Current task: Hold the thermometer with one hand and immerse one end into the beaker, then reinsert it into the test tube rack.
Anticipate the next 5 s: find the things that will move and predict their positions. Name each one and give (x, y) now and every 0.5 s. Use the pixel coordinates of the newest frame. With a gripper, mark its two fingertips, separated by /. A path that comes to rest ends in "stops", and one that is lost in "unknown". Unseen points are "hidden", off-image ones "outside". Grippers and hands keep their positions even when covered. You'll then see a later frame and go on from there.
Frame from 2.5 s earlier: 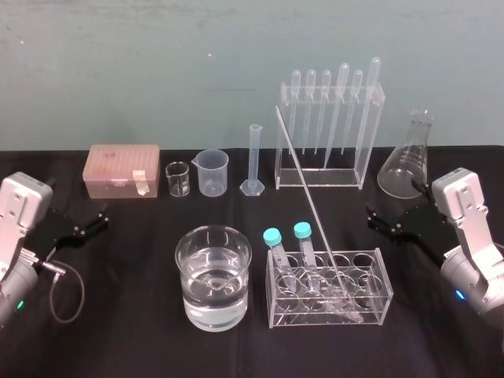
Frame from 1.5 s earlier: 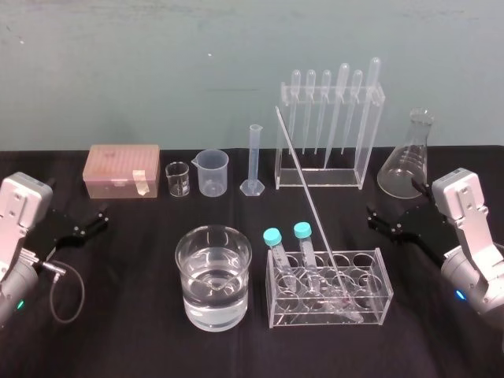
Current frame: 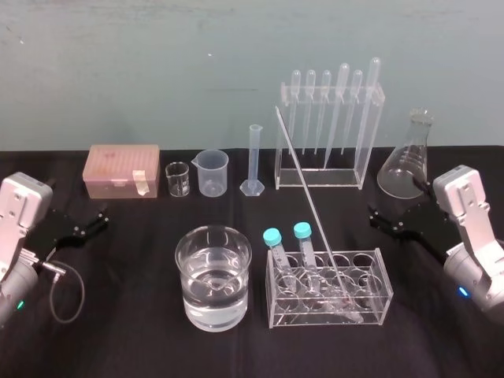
glass thermometer: (313, 206) (313, 206) (313, 206) (313, 206) (313, 206) (313, 206) (314, 202) (319, 192) (343, 158) (357, 72) (239, 71)
robot's right gripper: (364, 200)/(405, 177) (343, 154)/(380, 140) (290, 154)/(321, 133) (258, 164)/(289, 140) (257, 163)/(287, 141) (263, 157)/(280, 145) (274, 153)/(277, 151) (283, 131)/(286, 129) (326, 99)/(328, 98) outside outside

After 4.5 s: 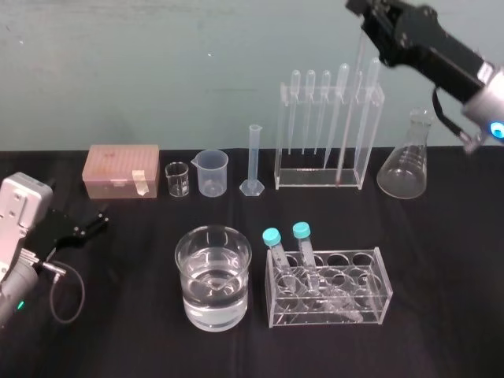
glass thermometer: (357, 72) (239, 71) (199, 147) (196, 192) (203, 208) (204, 212) (203, 214) (203, 215) stops
robot's right gripper: outside outside (152, 100)/(153, 97) (157, 146)/(158, 144) (163, 159)/(164, 156) (164, 165)/(165, 162) (162, 168)/(163, 165) (162, 169)/(164, 166) (163, 170)/(165, 168) stops

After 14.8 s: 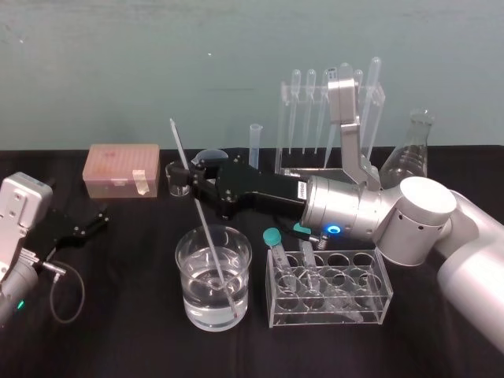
glass thermometer: (204, 218) (204, 219) (204, 219) (204, 219) (203, 219) (205, 218) (205, 217) (206, 213) (207, 206) (206, 203) (207, 202)
robot's right gripper: (163, 173)/(165, 170) (164, 173)/(165, 170) (164, 173)/(165, 170) (163, 174)/(164, 171) (163, 174)/(164, 171) (165, 174)/(166, 171) (166, 172)/(168, 169) (166, 170)/(168, 167) (168, 158)/(169, 155) stops

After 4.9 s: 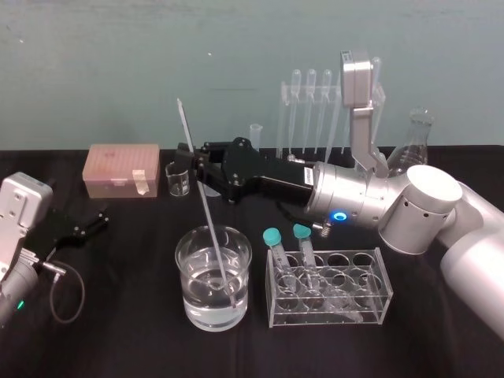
glass thermometer: (206, 203) (208, 196) (209, 189) (239, 175) (289, 156) (339, 136) (339, 144) (339, 153) (337, 162) (331, 177) (325, 191)
robot's right gripper: (168, 155)/(169, 152) (170, 150)/(171, 147) (172, 148)/(173, 146) (176, 73)/(178, 70) outside (317, 79)/(319, 77) (310, 77)/(312, 75) (310, 85)/(312, 83) (312, 106)/(314, 104) (302, 121)/(304, 118) (292, 142)/(294, 139)

